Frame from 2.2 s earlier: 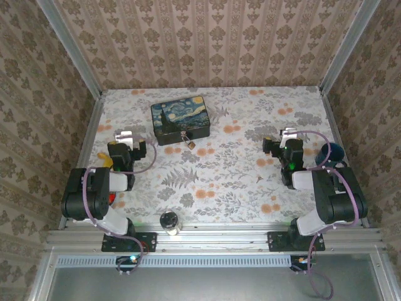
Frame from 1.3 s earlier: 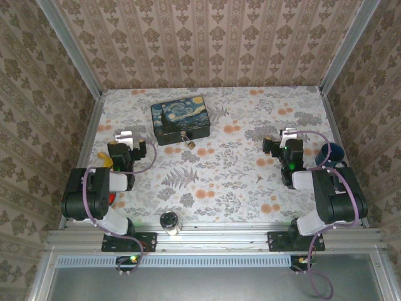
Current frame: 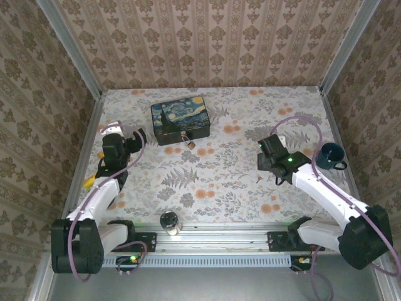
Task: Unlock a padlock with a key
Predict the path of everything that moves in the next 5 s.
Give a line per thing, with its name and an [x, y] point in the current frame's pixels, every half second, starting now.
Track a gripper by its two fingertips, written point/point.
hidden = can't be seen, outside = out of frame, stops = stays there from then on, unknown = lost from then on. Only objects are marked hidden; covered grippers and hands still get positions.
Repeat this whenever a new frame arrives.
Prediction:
small metal key: [259, 179] hidden hidden [259, 179] [259, 179] hidden hidden hidden [219, 142] [217, 139] [216, 139]
robot's left gripper: [117, 136]/[138, 128] [120, 137]/[139, 128] [118, 138]/[137, 129] [115, 142]/[134, 131] [113, 141]/[133, 130] [114, 142]/[133, 132] [121, 138]/[141, 130] [167, 140]/[183, 139] [196, 137]/[204, 140] [209, 137]/[214, 138] [212, 139]/[216, 140]
robot's right gripper: [266, 158]/[285, 158] [263, 177]/[273, 176] [262, 177]/[269, 176] [260, 176]/[266, 175] [264, 176]/[264, 176] [262, 171]/[262, 171] [254, 163]/[254, 163] [233, 150]/[234, 150] [222, 139]/[223, 139] [219, 138]/[219, 138] [219, 138]/[219, 138]

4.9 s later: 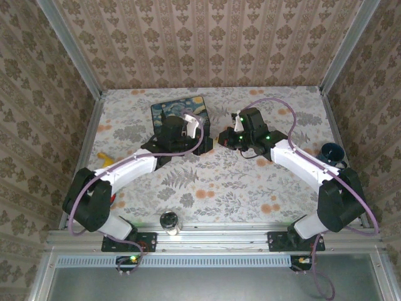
small metal key: [216, 139] [216, 139] [214, 139] [209, 138] [202, 137] [199, 141] [196, 146] [195, 146] [195, 146] [195, 146] hidden
robot's left gripper: [212, 139]/[216, 141] [215, 137]/[216, 138] [213, 139]/[213, 139] [206, 139]/[206, 139] [199, 138]/[199, 138] [196, 143]/[196, 143] stops
robot's right gripper: [219, 138]/[219, 138] [218, 138]/[219, 138] [217, 138]/[217, 139] [212, 136]/[216, 137] [220, 138]/[225, 137] [209, 153]/[218, 144] [201, 153]/[208, 142] [199, 151]/[206, 140] [197, 148]/[201, 140] [195, 148]/[198, 142] [197, 145]/[197, 144]

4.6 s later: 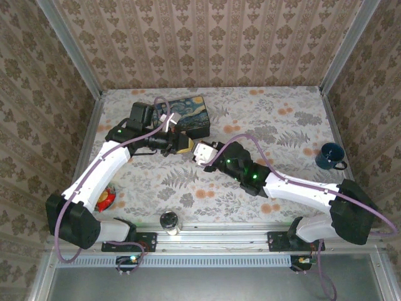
small metal key: [195, 146] hidden hidden [210, 146] [209, 153] [209, 153] [209, 153] [210, 152] [208, 145] [207, 140] [207, 138]
robot's left gripper: [194, 146]/[194, 146] [193, 144]/[196, 141] [181, 135]/[186, 130] [189, 138]/[196, 141] [202, 136]/[205, 145] [207, 142]/[208, 152] [211, 147]/[211, 153] [212, 149]/[212, 149] [207, 141]/[207, 141] [205, 135]/[205, 135] [206, 133]/[206, 133]
robot's right gripper: [196, 145]/[197, 143] [197, 145]/[197, 145] [201, 148]/[201, 147] [209, 149]/[209, 148] [207, 159]/[207, 159] [207, 160]/[207, 159] [207, 160]/[207, 159] [207, 159]/[207, 159] [210, 160]/[214, 152] [213, 141]/[217, 135] [209, 136]/[212, 132]

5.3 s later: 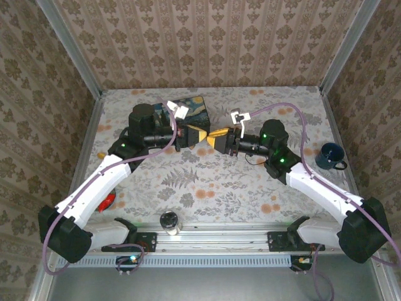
small metal key: [207, 137] [207, 137] [206, 137] [206, 136] [206, 139] [208, 139] [220, 141] [225, 143] [227, 145] stops
robot's left gripper: [206, 133]/[206, 133] [206, 133]/[206, 133] [206, 132]/[206, 132] [205, 131]/[205, 131] [199, 126]/[204, 130] [185, 119]/[195, 124] [170, 126]/[189, 124] [174, 144]/[196, 140] [179, 145]/[197, 141] [181, 136]/[199, 133] [174, 142]/[189, 139]
robot's right gripper: [208, 136]/[211, 132] [207, 136]/[209, 134] [206, 137]/[207, 135] [206, 136]/[206, 136] [207, 139]/[207, 139] [210, 141]/[210, 140] [221, 141]/[221, 141] [230, 148]/[230, 148] [232, 149]/[233, 149] stops

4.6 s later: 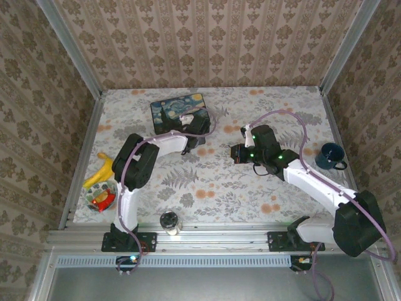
Starry Night tin box: [180, 117] [180, 117] [180, 117] [180, 117] [180, 117] [182, 119] [187, 122] [196, 133] stops
small metal key: [230, 146] [230, 145] [231, 144] [230, 144] [229, 144] [231, 146] [232, 150] [236, 164] [236, 167] [234, 166] [235, 164]
robot's left gripper: [181, 136]/[198, 133] [172, 144]/[188, 141] [176, 143]/[191, 141] [179, 141]/[188, 139] [180, 140]/[189, 139] [185, 138]/[190, 138] [194, 143]/[199, 143] [201, 156]/[206, 156] [204, 158]/[209, 157] [207, 157]/[212, 156] [207, 159]/[217, 157]
robot's right gripper: [232, 149]/[233, 149] [233, 148]/[233, 148] [233, 147]/[233, 147] [232, 147]/[233, 147] [231, 146]/[232, 146] [231, 146]/[232, 146] [234, 152]/[235, 152] [239, 166]/[239, 166] [238, 170]/[239, 170] [235, 170]/[236, 170] [237, 166]/[237, 166]

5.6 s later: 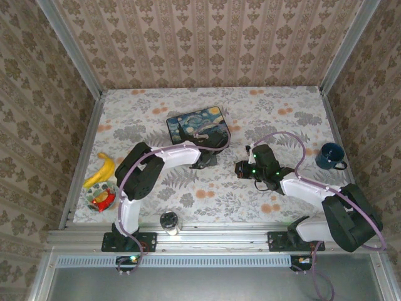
small metal key: [235, 163] [235, 163] [235, 163] [235, 162] [235, 163] [235, 165] [236, 166] [234, 172] [229, 171] stops
robot's left gripper: [200, 160]/[210, 158] [198, 161]/[208, 159] [200, 157]/[209, 157] [200, 157]/[209, 157] [200, 158]/[208, 158] [201, 159]/[207, 159] [203, 160]/[209, 159] [210, 159]/[216, 157] [213, 157]/[218, 156] stops
robot's right gripper: [237, 165]/[237, 165] [237, 165]/[237, 165] [237, 165]/[237, 165] [236, 164]/[237, 164] [237, 164]/[237, 164] [237, 164]/[237, 164] [238, 169]/[238, 169] [235, 174]/[235, 174] [232, 173]/[232, 173] stops

